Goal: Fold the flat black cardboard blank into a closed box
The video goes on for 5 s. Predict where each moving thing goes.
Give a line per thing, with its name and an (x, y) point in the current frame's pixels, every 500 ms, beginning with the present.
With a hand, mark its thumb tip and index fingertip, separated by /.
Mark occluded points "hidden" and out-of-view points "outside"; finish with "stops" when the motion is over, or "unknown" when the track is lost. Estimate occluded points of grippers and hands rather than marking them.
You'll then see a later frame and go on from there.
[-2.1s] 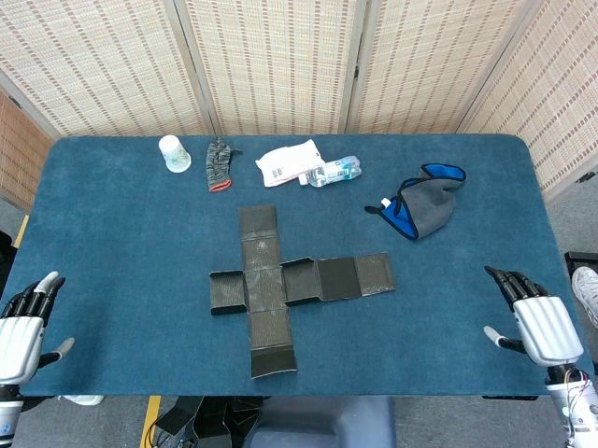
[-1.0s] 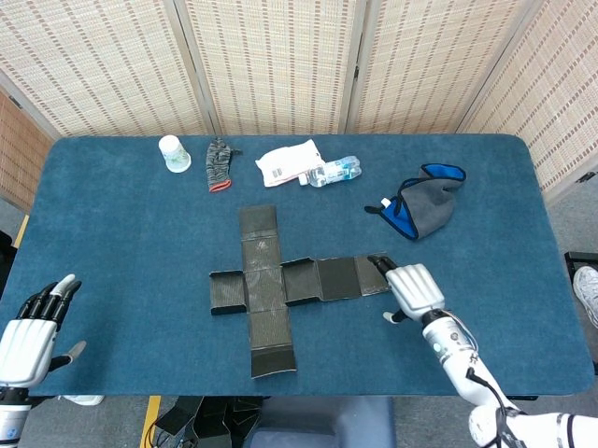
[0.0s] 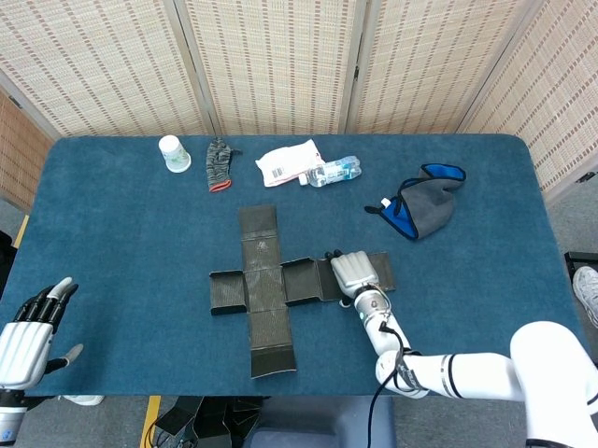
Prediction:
left: (81, 345)/(71, 278) (81, 346)/(71, 278) (82, 346)/(71, 279) (81, 346)/(70, 280) (82, 346)/(70, 280) (92, 334)/(83, 267) (140, 305)/(153, 257) (187, 300)/(208, 245) (206, 297)/(229, 244) (211, 296)/(235, 244) (221, 299)/(243, 244)
right: (341, 303)/(326, 255) (334, 304)/(317, 255) (336, 303)/(318, 255) (336, 302)/(318, 255) (333, 301)/(315, 256) (332, 301)/(313, 255) (339, 299)/(320, 253) stops

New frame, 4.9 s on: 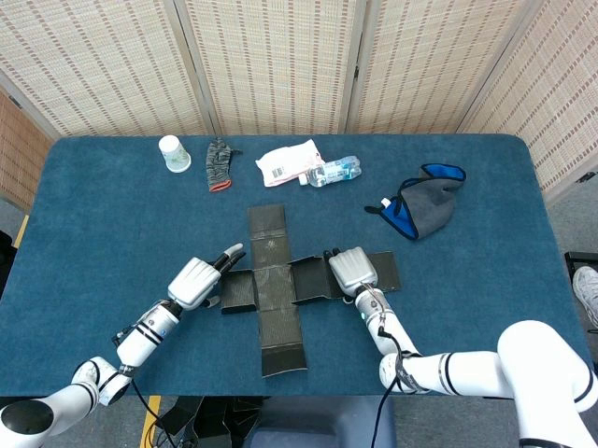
black cardboard box blank: (297, 283) (299, 282) (297, 280) (296, 282) (293, 284) (290, 285) (285, 286) (281, 285) (278, 285) (275, 284) (272, 288)
left: (220, 299)/(242, 245) (225, 299)/(248, 244) (230, 298)/(253, 238) (231, 300)/(252, 239) (240, 302)/(260, 240) (249, 309)/(264, 246) (252, 318)/(262, 253) (254, 322)/(260, 259) (257, 325)/(259, 266) (259, 329)/(257, 275) (257, 330)/(253, 279)
right: (344, 299)/(324, 253) (344, 298)/(324, 252) (342, 297)/(321, 252) (339, 295)/(316, 251) (334, 293)/(308, 251) (322, 292)/(294, 255) (307, 293)/(279, 260) (298, 294)/(269, 261) (290, 297)/(260, 264) (288, 297)/(257, 266) (290, 299)/(249, 262)

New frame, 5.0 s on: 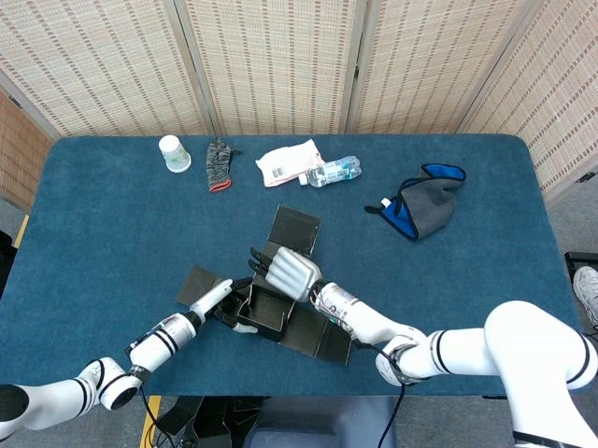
black cardboard box blank: (272, 288) (257, 276) (234, 250) (241, 239) (247, 239) (243, 234) (247, 240) (254, 248) (257, 260) (254, 271) (251, 271)
left: (257, 330)/(253, 279) (243, 318)/(233, 270) (221, 293)/(205, 247) (226, 282)/(210, 239) (231, 280)/(217, 236) (228, 276)/(213, 235) (235, 286)/(222, 241) (242, 296)/(231, 249) (244, 308)/(235, 259) (243, 318)/(236, 269) (240, 319)/(235, 269)
right: (290, 299)/(249, 262) (311, 288)/(270, 238) (353, 278)/(337, 214) (338, 274)/(328, 216) (322, 281)/(307, 221) (318, 283)/(306, 224) (303, 282)/(284, 223) (287, 282)/(263, 231) (284, 293)/(252, 252) (281, 302)/(245, 268) (275, 306)/(235, 273)

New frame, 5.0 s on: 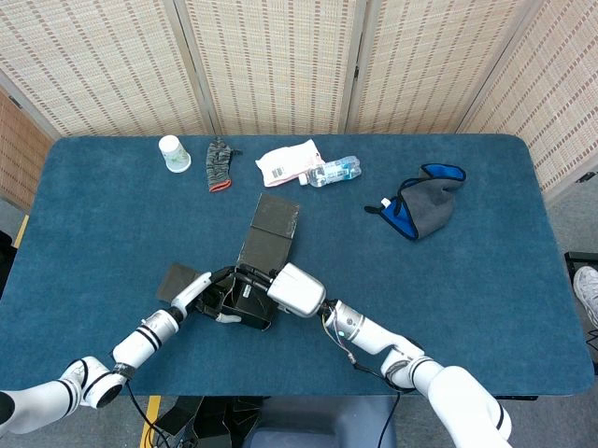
left: (240, 319)/(235, 269) (240, 318)/(234, 269) (240, 318)/(234, 269) (239, 318)/(234, 268) (239, 318)/(234, 268) (238, 321)/(235, 270) (240, 322)/(238, 270) (241, 319)/(238, 266) (239, 319)/(236, 261) (228, 320)/(230, 256) (196, 309)/(195, 244)
right: (275, 306)/(235, 273) (270, 306)/(231, 283) (269, 307)/(241, 290) (269, 309)/(245, 293) (269, 309)/(245, 295) (269, 313)/(246, 299) (269, 315)/(247, 301) (276, 303)/(244, 283) (297, 309)/(273, 265) (316, 323)/(314, 261) (290, 331)/(297, 270)

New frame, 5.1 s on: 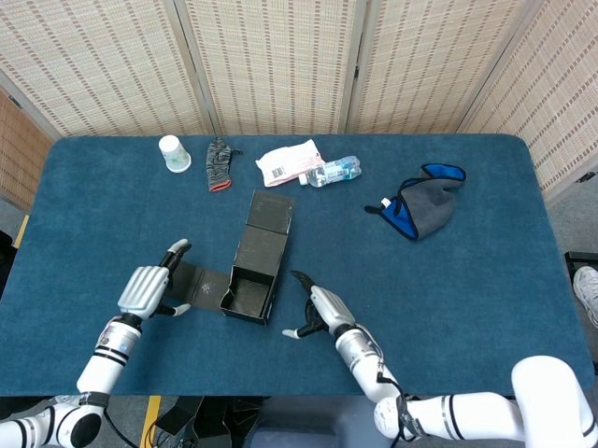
black cardboard box blank: (247, 266) (242, 263) (237, 256) (236, 254) (241, 248) (251, 232) (267, 218) (263, 228) (263, 233) stops
left: (189, 306)/(187, 241) (177, 301)/(170, 236) (171, 303)/(164, 237) (170, 305)/(164, 239) (161, 297)/(148, 232) (144, 280)/(119, 214) (140, 276)/(103, 216) (185, 271)/(152, 207) (196, 267)/(165, 194) (196, 257)/(157, 183) (203, 255)/(167, 182)
right: (283, 332)/(291, 272) (259, 324)/(278, 268) (257, 309)/(276, 253) (260, 306)/(274, 250) (260, 301)/(276, 249) (263, 287)/(285, 240) (279, 266)/(307, 230) (278, 275)/(303, 241) (277, 282)/(302, 247) (275, 285)/(300, 249) (275, 288)/(299, 250)

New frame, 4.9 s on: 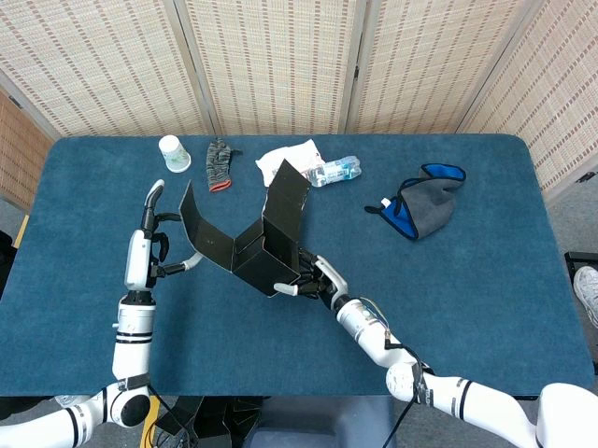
black cardboard box blank: (263, 235) (266, 240) (263, 245) (260, 256) (260, 259) (259, 265) (259, 269) stops
left: (201, 254)/(163, 181) (211, 261)/(186, 184) (223, 270)/(201, 193) (228, 288)/(230, 225) (234, 304)/(246, 259) (238, 317)/(253, 276) (239, 327)/(259, 289) (238, 333)/(262, 297) (239, 337)/(264, 304) (242, 339)/(265, 310) (247, 338)/(263, 314)
right: (275, 287)/(299, 250) (276, 293)/(297, 250) (273, 300)/(292, 255) (276, 309)/(288, 261) (278, 313)/(285, 264) (280, 318)/(284, 269) (284, 323)/(286, 273) (288, 326)/(287, 275) (291, 327)/(288, 275) (291, 321)/(282, 268) (293, 320)/(280, 261)

